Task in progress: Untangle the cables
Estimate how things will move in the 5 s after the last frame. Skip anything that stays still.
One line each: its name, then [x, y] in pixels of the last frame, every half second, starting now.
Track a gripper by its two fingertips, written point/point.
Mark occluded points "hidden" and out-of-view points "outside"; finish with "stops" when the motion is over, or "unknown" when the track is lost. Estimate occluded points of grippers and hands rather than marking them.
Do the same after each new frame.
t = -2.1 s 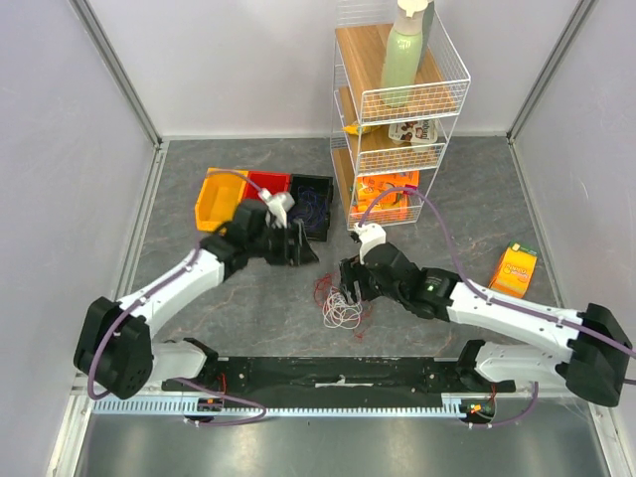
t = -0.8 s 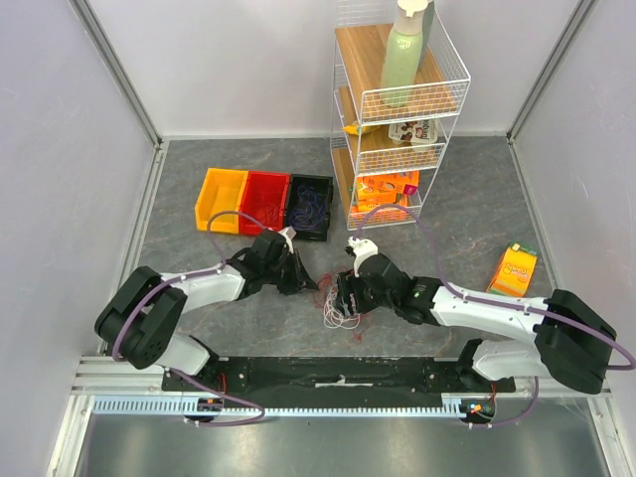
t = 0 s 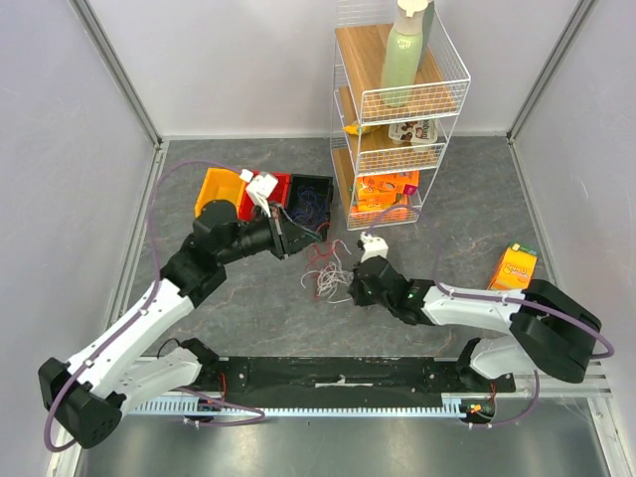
red cable: [322, 258] [316, 234] [312, 224] [309, 224] [311, 222] [312, 222] [306, 217] [285, 200] [252, 177] [273, 159] [287, 154]
red cable: [324, 275] [324, 269] [319, 267] [312, 269] [312, 267] [312, 265] [319, 262] [348, 263] [375, 267] [358, 289] [348, 298]
white cable: [331, 279] [337, 288] [328, 294] [309, 297] [307, 297] [307, 297] [307, 295] [306, 291] [302, 289] [296, 305] [294, 312]
white cable: [333, 274] [336, 285] [327, 291] [310, 294] [308, 294] [308, 294] [308, 292] [307, 287] [302, 282] [297, 301] [296, 309]
robot's left gripper: [320, 236]/[320, 236] [294, 193]/[294, 193] [303, 189]/[303, 189] [302, 193]/[302, 193] [305, 189]/[305, 189] [304, 192]/[304, 192] [303, 196]/[303, 196] [262, 183]/[262, 183] [199, 149]/[199, 149] [247, 117]/[247, 117] [260, 107]/[260, 107]
robot's right gripper: [351, 288]/[351, 288] [392, 276]/[396, 276] [333, 250]/[351, 237] [321, 242]/[334, 229] [306, 263]/[314, 252] [341, 232]/[356, 223] [322, 234]/[334, 226] [382, 237]/[382, 237] [424, 257]/[424, 257] [359, 266]/[380, 254] [336, 261]/[356, 246]

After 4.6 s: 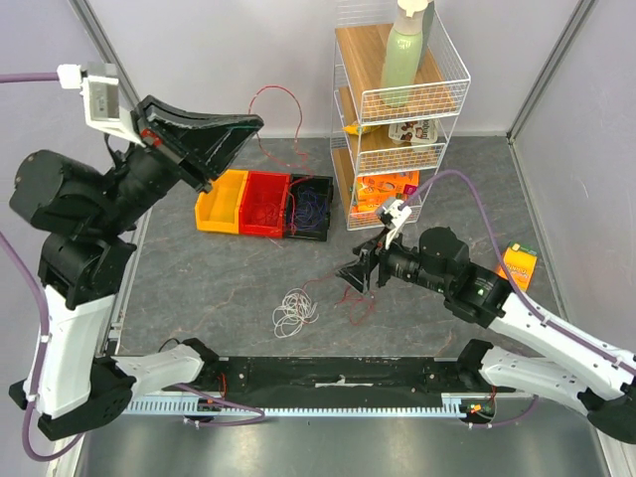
red cable: [285, 154] [287, 154] [268, 183] [266, 206] [272, 209] [274, 212] [275, 213] [276, 213] [281, 210] [263, 205] [263, 206]
robot's left gripper: [260, 116]/[260, 116] [260, 104]/[260, 104] [239, 141]/[239, 141] [250, 198]/[250, 198] [238, 203]/[262, 186] [282, 252]/[305, 250] [279, 236]/[304, 232] [263, 255]/[286, 245] [275, 232]/[275, 232] [261, 185]/[261, 185] [266, 207]/[266, 207]
robot's right gripper: [336, 268]/[354, 250] [347, 267]/[367, 253] [358, 269]/[379, 257] [360, 271]/[382, 259] [355, 280]/[377, 268] [346, 296]/[366, 285] [345, 294]/[365, 283] [347, 293]/[367, 282] [350, 292]/[370, 282] stops

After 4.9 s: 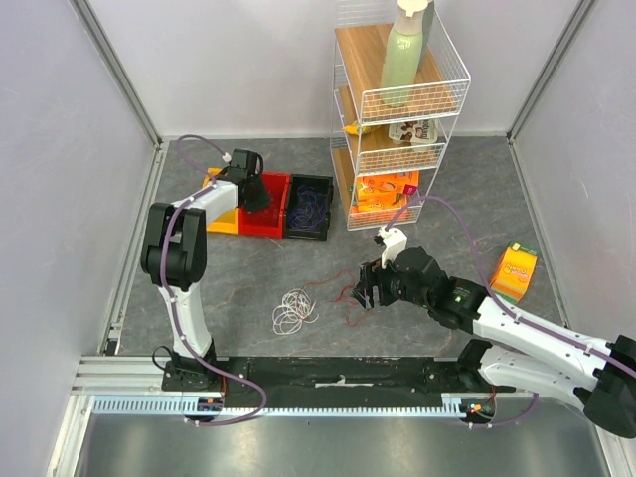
red cable: [348, 298] [348, 298] [348, 298] [348, 298] [346, 297] [362, 273] [451, 252] [489, 243] [395, 259] [326, 288] [324, 277]
robot's left gripper: [267, 206]/[267, 206] [247, 190]/[267, 181] [280, 275]/[301, 275] [286, 293]/[306, 294] [288, 303]/[299, 302] [289, 302]/[289, 302] [283, 298]/[283, 298] [286, 294]/[286, 294] [289, 266]/[306, 271] [305, 245]/[314, 266] [332, 264]/[331, 292]
robot's right gripper: [352, 292]/[372, 281] [351, 294]/[372, 283] [343, 310]/[363, 295] [335, 308]/[349, 300] [353, 299]/[353, 299] [384, 260]/[384, 260] [479, 225]/[479, 225] [523, 222]/[523, 222] [401, 229]/[401, 229] [332, 271]/[332, 271] [325, 265]/[325, 265]

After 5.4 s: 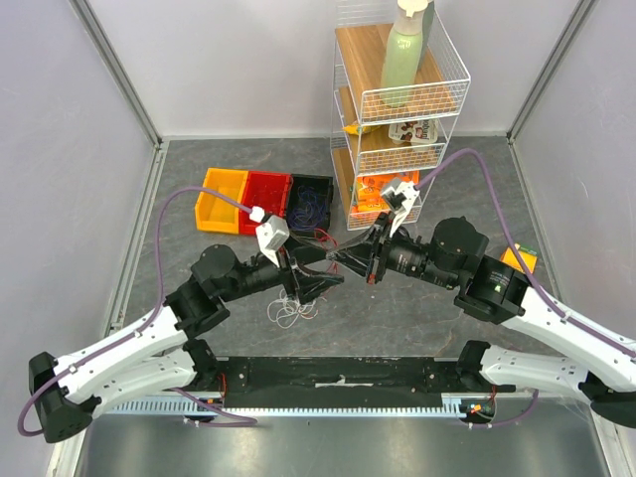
red cable: [323, 268] [319, 273] [317, 277] [322, 272] [315, 272] [319, 263] [324, 260] [321, 245] [306, 223] [284, 195] [259, 173]
robot's left gripper: [333, 252]/[343, 275] [330, 239]/[341, 254] [333, 241]/[333, 241] [309, 245]/[326, 271] [326, 240]/[345, 269] [336, 239]/[336, 239] [328, 237]/[336, 249] [323, 230]/[343, 263] [339, 229]/[342, 233] [298, 191]/[298, 191] [264, 153]/[264, 153]
robot's right gripper: [328, 252]/[328, 252] [325, 252]/[325, 252] [324, 257]/[324, 257] [328, 255]/[328, 255] [325, 255]/[325, 255] [325, 256]/[325, 256] [329, 247]/[329, 247] [326, 232]/[326, 232] [320, 235]/[320, 235] [348, 232]/[370, 225] [382, 241]/[406, 235]

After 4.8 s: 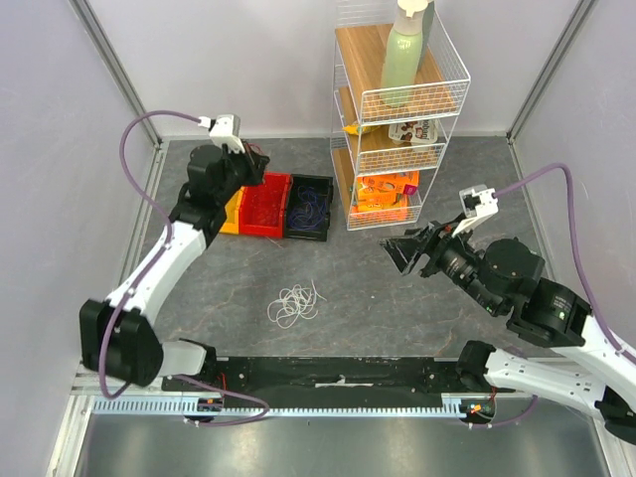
red cable: [256, 164] [264, 193] [263, 201] stops
robot's left gripper: [267, 158]/[267, 158] [277, 178]/[277, 178] [275, 188]/[275, 188] [253, 195]/[269, 184] [227, 230]/[232, 213] [237, 227]/[238, 215] [242, 224]/[242, 220] [242, 208]/[242, 208] [258, 202]/[258, 202] [254, 205]/[266, 200] [253, 230]/[276, 225]
robot's right gripper: [380, 237]/[404, 230] [391, 243]/[414, 237] [388, 246]/[411, 240] [386, 247]/[410, 242] [385, 249]/[408, 244] [381, 253]/[404, 247] [380, 253]/[403, 247] [380, 254]/[403, 249] [386, 253]/[408, 248] [383, 255]/[406, 249] [321, 300]/[340, 289]

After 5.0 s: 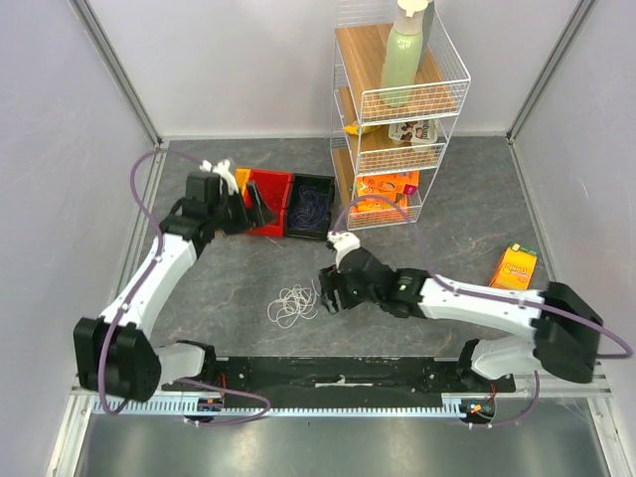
white cable: [293, 306] [293, 306] [290, 301] [293, 262] [265, 244] [230, 239] [194, 235] [206, 248] [249, 271] [287, 291] [287, 291]
white cable: [302, 301] [302, 301] [302, 296] [322, 261] [387, 244] [478, 242] [568, 239] [541, 246] [437, 258] [345, 268] [337, 260]
robot's left gripper: [251, 225]/[275, 218] [275, 292]/[287, 289] [285, 293]/[285, 293] [264, 243]/[264, 243] [251, 220]/[251, 220] [223, 220]/[223, 220] [185, 219]/[185, 219] [222, 225]/[222, 225] [282, 269]/[300, 276] [319, 245]/[328, 259] [330, 250]/[338, 259]
robot's right gripper: [323, 298]/[343, 287] [311, 289]/[321, 285] [315, 291]/[316, 290] [356, 256]/[356, 256] [434, 231]/[434, 231] [550, 226]/[550, 226] [592, 235]/[592, 235] [511, 221]/[511, 221] [399, 217]/[399, 217] [359, 232]/[359, 232] [352, 236]/[352, 236]

